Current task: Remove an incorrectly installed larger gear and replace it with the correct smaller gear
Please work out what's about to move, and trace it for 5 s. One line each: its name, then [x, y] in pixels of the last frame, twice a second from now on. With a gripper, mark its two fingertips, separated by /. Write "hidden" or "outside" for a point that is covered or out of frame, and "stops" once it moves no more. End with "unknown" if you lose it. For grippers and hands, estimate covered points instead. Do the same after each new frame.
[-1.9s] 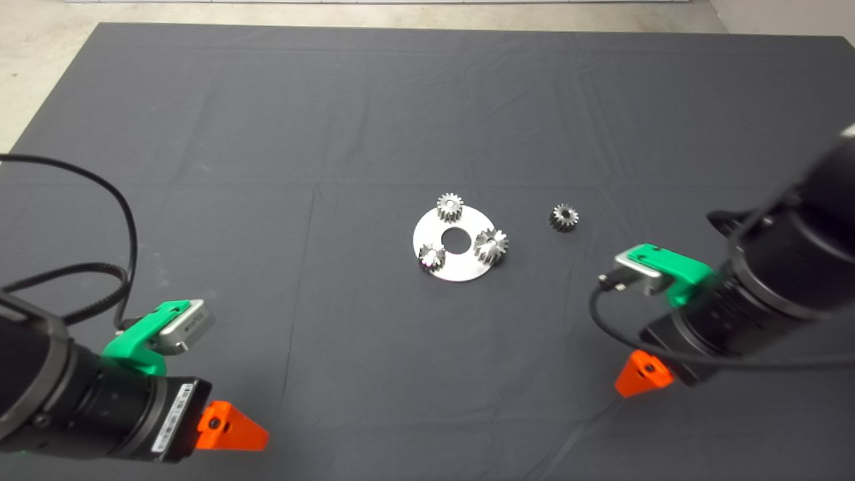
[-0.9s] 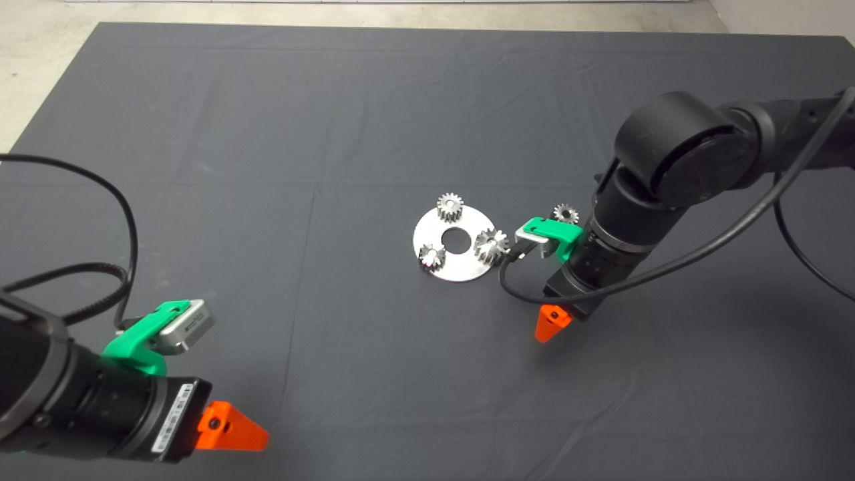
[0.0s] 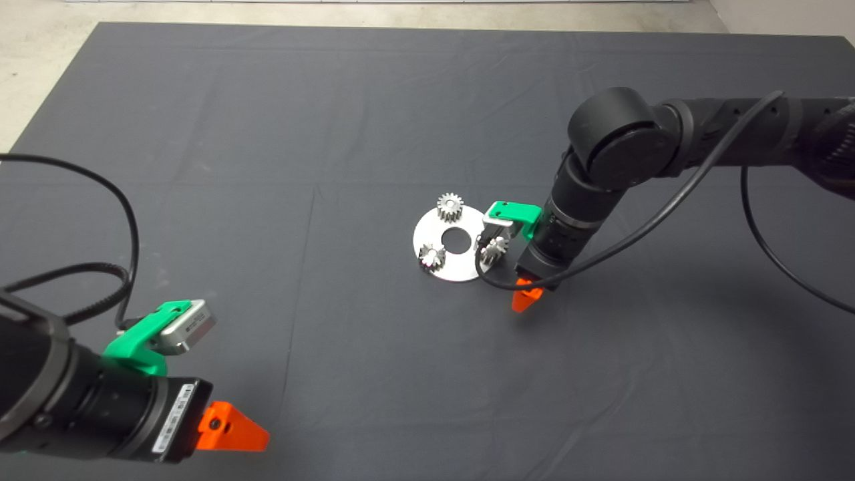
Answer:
robot's right gripper: [522, 307]/[549, 262] [512, 286]/[536, 243] [498, 280]/[522, 237] [490, 273]/[516, 232] [488, 269]/[512, 231] [488, 266]/[511, 230] [483, 265]/[503, 234] [482, 262]/[500, 235] stops

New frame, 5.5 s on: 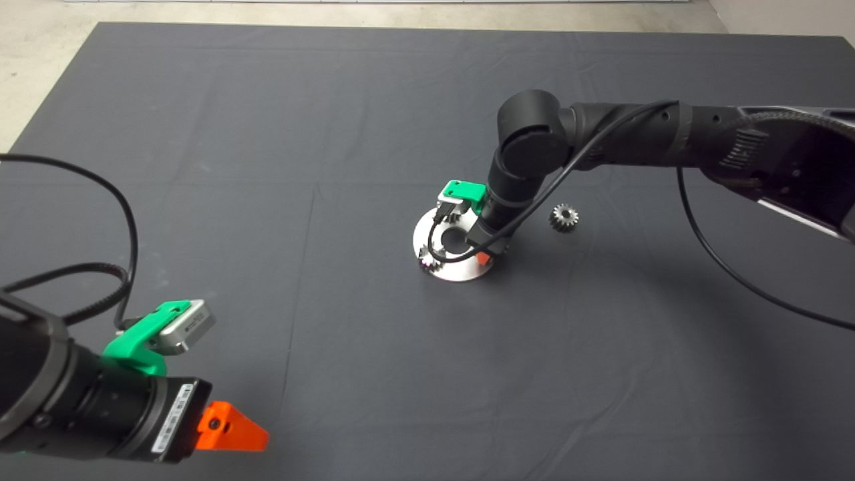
large silver bevel gear: [492, 246] [490, 241] [490, 217] [497, 205] [519, 227] [542, 250] [552, 268] [557, 279] [557, 278] [561, 280] [561, 285]
robot's right gripper: [482, 259]/[496, 238] [482, 256]/[496, 235] [484, 225]/[498, 204] [491, 213]/[505, 190] [536, 244]/[547, 219] [546, 261]/[556, 235] [547, 286]/[556, 261] [551, 294]/[561, 270] [551, 290]/[562, 266] [557, 289]/[568, 265] [560, 287]/[572, 261]

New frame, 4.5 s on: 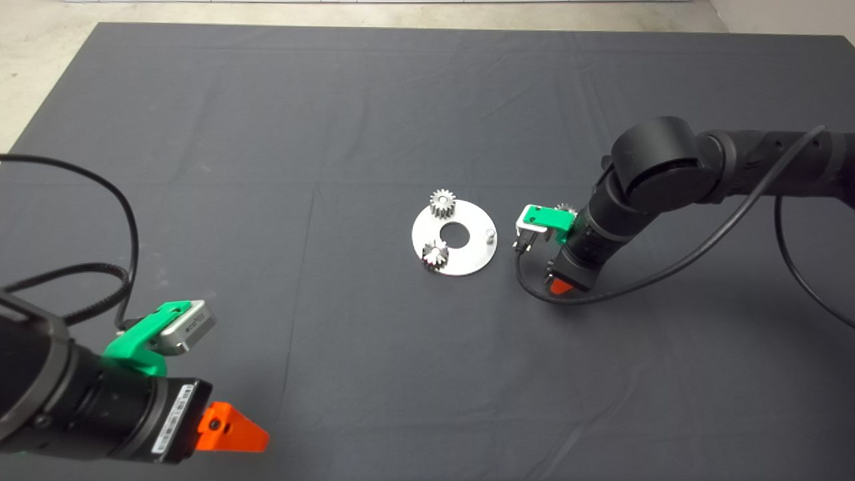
robot's right gripper: [557, 288]/[568, 265] [560, 287]/[572, 261] [560, 289]/[575, 258] [560, 262]/[583, 227] [563, 219]/[602, 189] [563, 190]/[614, 176] [553, 196]/[606, 191] [551, 201]/[604, 197] [561, 211]/[613, 208] [564, 224]/[612, 215] [565, 225]/[611, 211]

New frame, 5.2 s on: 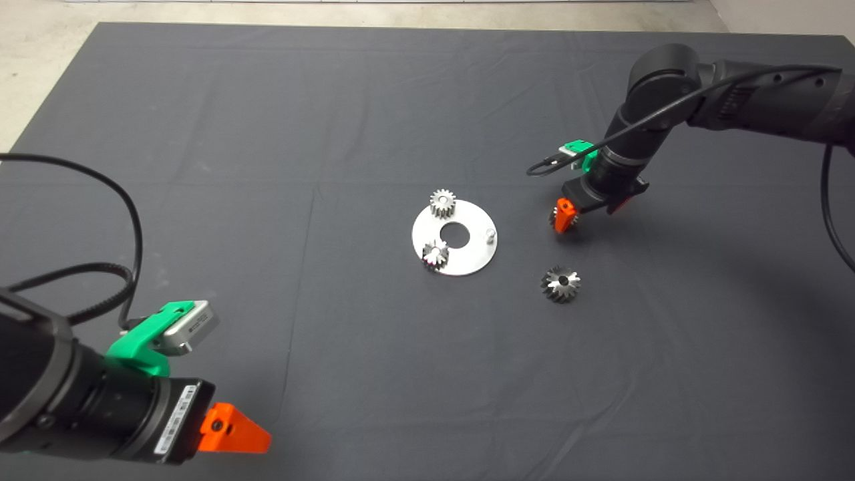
robot's right gripper: [563, 230]/[609, 215] [561, 232]/[605, 216] [548, 229]/[592, 213] [552, 223]/[597, 209] [552, 222]/[597, 208] [554, 221]/[595, 209] [555, 221]/[592, 209] [555, 221]/[592, 210] [555, 221]/[592, 210] [550, 221]/[587, 210] [549, 220]/[584, 210]

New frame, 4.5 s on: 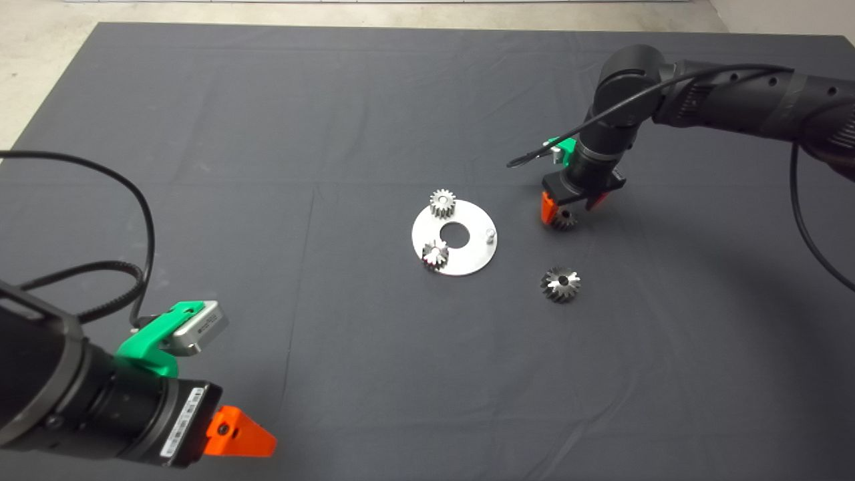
small silver bevel gear: [564, 218] [564, 218] [564, 218] [564, 218] [564, 218] [561, 218] [561, 216] [533, 200] [493, 186] [483, 194] [494, 207]
robot's right gripper: [550, 221]/[587, 210] [549, 220]/[584, 210] [550, 224]/[585, 215] [551, 227]/[581, 219] [546, 224]/[572, 217] [545, 222]/[567, 217] [546, 223]/[566, 218] [541, 195]/[562, 190] [480, 189]/[501, 181] [467, 201]/[488, 192] [476, 228]/[495, 215]

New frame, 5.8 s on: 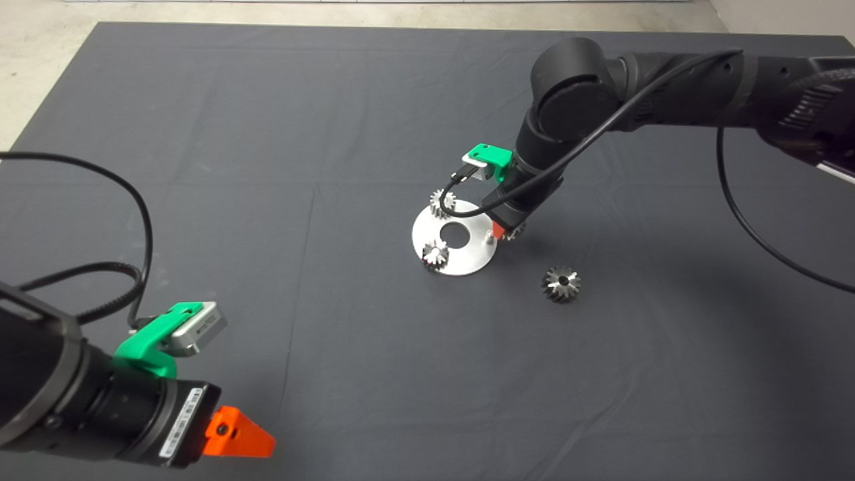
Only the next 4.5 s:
small silver bevel gear: [510, 228] [507, 222] [500, 216] [496, 221] [494, 227] [493, 229] [493, 232] stops
robot's right gripper: [500, 235]/[516, 221] [498, 228]/[514, 214] [490, 221]/[507, 208] [486, 229]/[503, 217] [484, 235]/[501, 223] stops

